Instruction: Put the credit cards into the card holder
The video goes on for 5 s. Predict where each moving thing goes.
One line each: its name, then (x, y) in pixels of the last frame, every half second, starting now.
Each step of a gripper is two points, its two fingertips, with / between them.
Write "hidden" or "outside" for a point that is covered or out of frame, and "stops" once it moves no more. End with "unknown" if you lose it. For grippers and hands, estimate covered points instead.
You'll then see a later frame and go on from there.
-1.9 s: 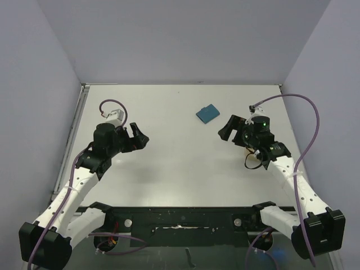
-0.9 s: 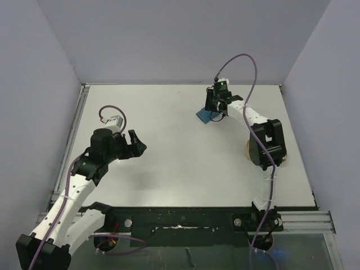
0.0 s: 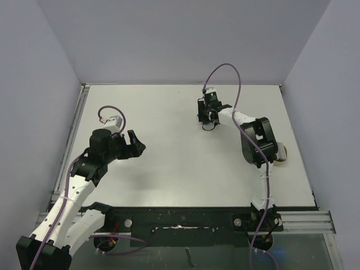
blue card holder: (208, 114) hidden hidden (197, 153) (201, 155) (202, 155) hidden (203, 154) (204, 154) (205, 154) (188, 160)
left gripper: (146, 147)/(132, 130) (145, 147)/(132, 130) (141, 145)/(127, 129) (137, 143)/(123, 128) (137, 143)/(122, 128) (137, 144)/(123, 128) (144, 148)/(129, 130) stops
right gripper: (199, 120)/(208, 121) (187, 141)/(195, 141) (185, 144)/(194, 145) (183, 147)/(194, 149) (188, 152)/(197, 154) (190, 156)/(202, 157) (181, 159)/(195, 159) (185, 156)/(199, 157) (187, 153)/(203, 153) (191, 152)/(202, 152) (182, 158)/(187, 159)

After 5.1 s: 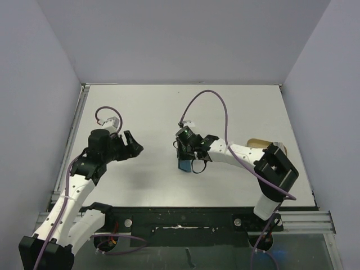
blue card holder: (185, 161) (177, 165) (169, 170) (171, 169) (172, 169) (172, 170) (172, 170) (172, 170) (173, 172) (176, 171) (178, 171)
left gripper: (143, 148)/(129, 131) (147, 150)/(130, 133) (149, 152)/(132, 133) (153, 155)/(137, 136) (151, 155)/(134, 137) (150, 156)/(132, 138) (150, 158)/(133, 139) (151, 159)/(133, 141) (154, 164)/(135, 145) (159, 167)/(140, 148) (165, 167)/(145, 149)
right gripper: (181, 159)/(184, 160) (173, 161)/(175, 163) (168, 164)/(169, 166) (181, 162)/(186, 164) (176, 164)/(182, 164) (173, 165)/(179, 165) (173, 166)/(180, 166) (174, 167)/(180, 166) (175, 169)/(179, 169) (178, 167)/(180, 168) (178, 167)/(180, 169)

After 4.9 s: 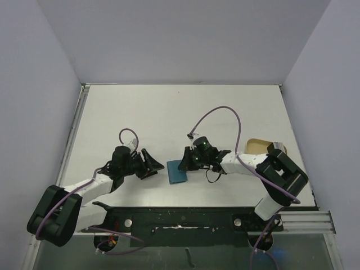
blue card holder: (177, 172) (179, 170) (179, 170) (179, 170) (179, 170) (177, 170) (175, 169) (171, 169) (169, 171) (169, 172) (174, 173)
left gripper: (164, 167)/(145, 149) (166, 167)/(147, 149) (160, 163)/(140, 147) (159, 164)/(139, 147) (159, 164)/(140, 148) (161, 167)/(141, 150) (165, 167)/(145, 150) (165, 169)/(154, 160) (163, 170)/(159, 167) (163, 171)/(161, 169) (164, 165)/(148, 148)

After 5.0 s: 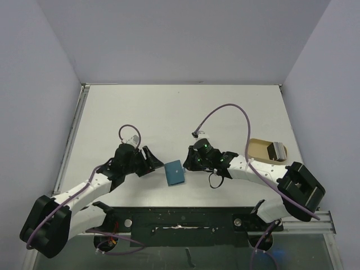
blue card holder: (174, 173) (168, 172) (167, 171) (171, 171) (172, 171) (174, 171) (177, 170) (178, 170) (179, 169) (176, 166) (174, 169)
left gripper: (164, 164)/(146, 146) (160, 162)/(144, 143) (162, 164)/(146, 145) (162, 167)/(146, 147) (163, 170)/(147, 150) (164, 171)/(148, 152) (167, 171)/(151, 151) (169, 170)/(157, 156) (168, 170)/(167, 168) (166, 168)/(165, 166) (165, 172)/(164, 170)
right gripper: (183, 165)/(184, 167) (172, 162)/(174, 164) (169, 160)/(170, 162) (170, 159)/(171, 161) (176, 160)/(177, 162) (189, 164)/(190, 165) (197, 167)/(199, 169) (198, 168)/(199, 170) (195, 166)/(197, 168) (184, 159)/(189, 164) (171, 163)/(179, 166)

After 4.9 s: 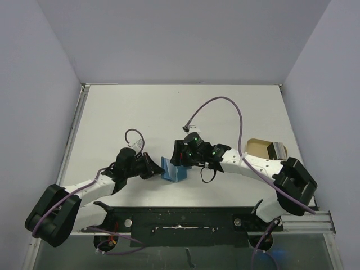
right gripper: (172, 163)/(179, 165) (166, 169)/(179, 170) (166, 169)/(179, 170) (166, 168)/(180, 169) (166, 167)/(180, 168) (165, 167)/(180, 168) (165, 168)/(179, 169) (166, 168)/(179, 169) (166, 168)/(180, 170) (169, 169)/(181, 169) (180, 170)/(186, 170)

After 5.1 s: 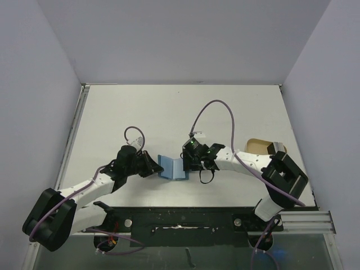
right gripper: (184, 170)/(188, 170) (178, 166)/(184, 167) (178, 169)/(184, 169) (180, 171)/(185, 170) (180, 171)/(185, 170) (190, 162)/(196, 162) (203, 150)/(212, 150) (228, 149)/(235, 149) (254, 151)/(261, 150) (269, 152)/(275, 151) (271, 151)/(277, 150)

